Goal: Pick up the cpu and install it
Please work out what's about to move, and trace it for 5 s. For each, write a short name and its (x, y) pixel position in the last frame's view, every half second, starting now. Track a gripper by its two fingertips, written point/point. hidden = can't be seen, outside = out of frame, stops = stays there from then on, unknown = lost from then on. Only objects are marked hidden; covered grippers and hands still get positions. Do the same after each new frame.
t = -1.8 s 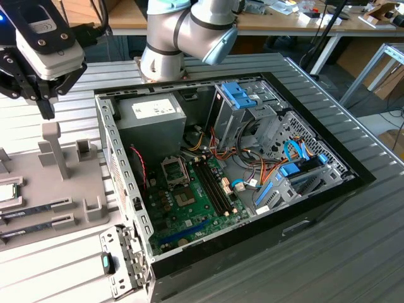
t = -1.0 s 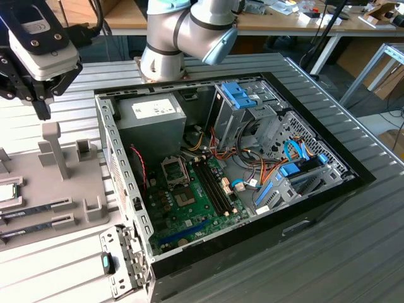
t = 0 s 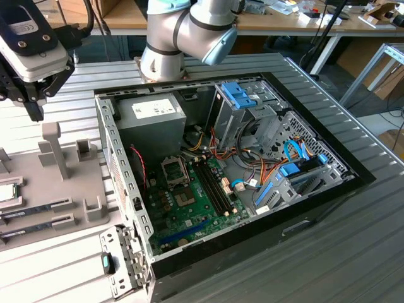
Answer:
gripper: (38, 116)/(38, 116) (35, 116)/(34, 116) (31, 117)/(31, 117) (29, 117)/(28, 118) (25, 118)/(25, 118) (21, 119)/(21, 119) (18, 119)/(18, 119) (7, 121)/(6, 121) (3, 122)/(2, 122) outside outside

